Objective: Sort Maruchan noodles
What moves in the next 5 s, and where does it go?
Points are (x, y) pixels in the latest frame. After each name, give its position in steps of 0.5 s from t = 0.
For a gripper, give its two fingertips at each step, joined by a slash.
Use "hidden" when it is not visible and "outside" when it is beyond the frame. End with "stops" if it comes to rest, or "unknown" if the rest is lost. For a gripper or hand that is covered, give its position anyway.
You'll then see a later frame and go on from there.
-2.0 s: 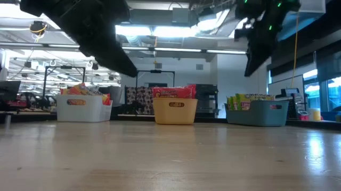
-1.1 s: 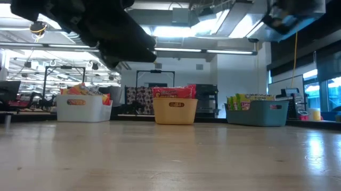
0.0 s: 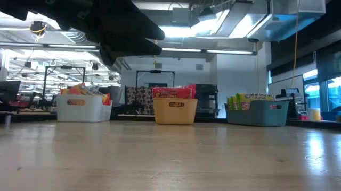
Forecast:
pink and green lime chili shrimp ramen packet: hidden hidden (337, 134) (337, 134) (337, 134) (267, 130) (231, 126) (226, 125) (228, 127) (232, 128) (236, 128)
robot's left gripper: (161, 49)/(164, 37) (161, 50)/(164, 37) (163, 51)/(166, 39) (165, 79)/(169, 67) (166, 77)/(171, 66) (166, 76)/(171, 65) (170, 70)/(175, 57) (209, 84)/(220, 75) (184, 124)/(194, 122) (178, 63)/(186, 56) (221, 89)/(232, 79)
robot's right gripper: outside outside (316, 124)/(314, 123) (262, 75)/(260, 76) outside outside/(339, 152) (226, 75)/(225, 75) (238, 102)/(238, 101) (244, 113)/(244, 113) (227, 42)/(227, 43) (256, 69)/(252, 81)

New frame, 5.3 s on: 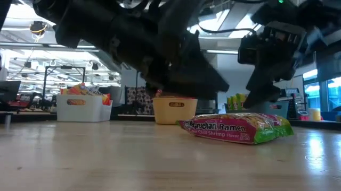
pink and green lime chili shrimp ramen packet: (238, 128) (239, 128) (240, 127) (240, 127) (240, 126) (238, 124) (233, 123) (233, 120) (238, 117) (237, 128) (237, 128)
robot's left gripper: (217, 93)/(228, 86) (196, 125)/(206, 127) (194, 136)/(203, 140) (195, 135)/(205, 138) (195, 136)/(204, 139) (196, 134)/(206, 137) (181, 111)/(185, 112) (172, 112)/(172, 112) (168, 119)/(167, 119) (222, 59)/(232, 44) (227, 111)/(239, 104)
robot's right gripper: (248, 86)/(246, 102) (243, 88)/(243, 107) (243, 108)/(247, 130) (232, 104)/(238, 130) (232, 109)/(237, 130) (230, 111)/(233, 125) (227, 108)/(228, 121) (225, 105)/(225, 117) (232, 73)/(230, 84) (245, 93)/(245, 106) (238, 109)/(238, 124)

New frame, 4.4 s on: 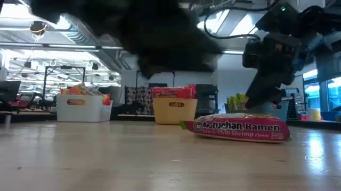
pink and green lime chili shrimp ramen packet: (237, 128) (237, 128) (235, 123) (235, 120) (236, 113) (242, 93) (258, 70) (262, 91) (263, 99) (262, 102) (261, 105)
robot's left gripper: (209, 75)/(216, 61) (225, 104)/(237, 96) (213, 138)/(224, 137) (212, 137)/(223, 136) (212, 138)/(222, 139) (177, 112)/(179, 114) (170, 109)/(172, 112) (172, 109)/(174, 110) stops
robot's right gripper: (246, 93)/(246, 102) (239, 107)/(239, 122) (234, 99)/(233, 116) (229, 107)/(230, 126) (223, 105)/(223, 117) (235, 83)/(233, 92) (254, 65)/(252, 64) (263, 88)/(260, 86) (265, 101)/(261, 99) (263, 100)/(258, 94) (258, 97)/(256, 96)

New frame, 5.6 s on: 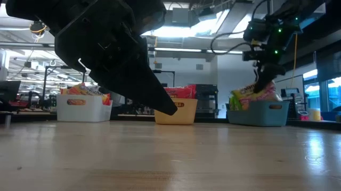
pink and green lime chili shrimp ramen packet: (257, 101) (265, 105) (270, 106) stops
robot's left gripper: (172, 108)/(175, 110) (172, 108)/(175, 110) (182, 99)/(186, 97) (183, 44)/(186, 38) (140, 29)/(140, 28) (113, 33)/(113, 32) (96, 35)/(96, 34) (94, 36)/(94, 35) (86, 36)/(86, 35) (82, 35)/(82, 34) (82, 37)/(82, 36)
robot's right gripper: (253, 89)/(253, 89) (264, 98)/(264, 97) (260, 81)/(261, 82) (229, 59)/(228, 62) (228, 56)/(228, 56) (239, 38)/(239, 38) (251, 41)/(251, 41) (263, 48)/(263, 49) (270, 40)/(270, 41) (270, 48)/(270, 49) (272, 48)/(272, 48)

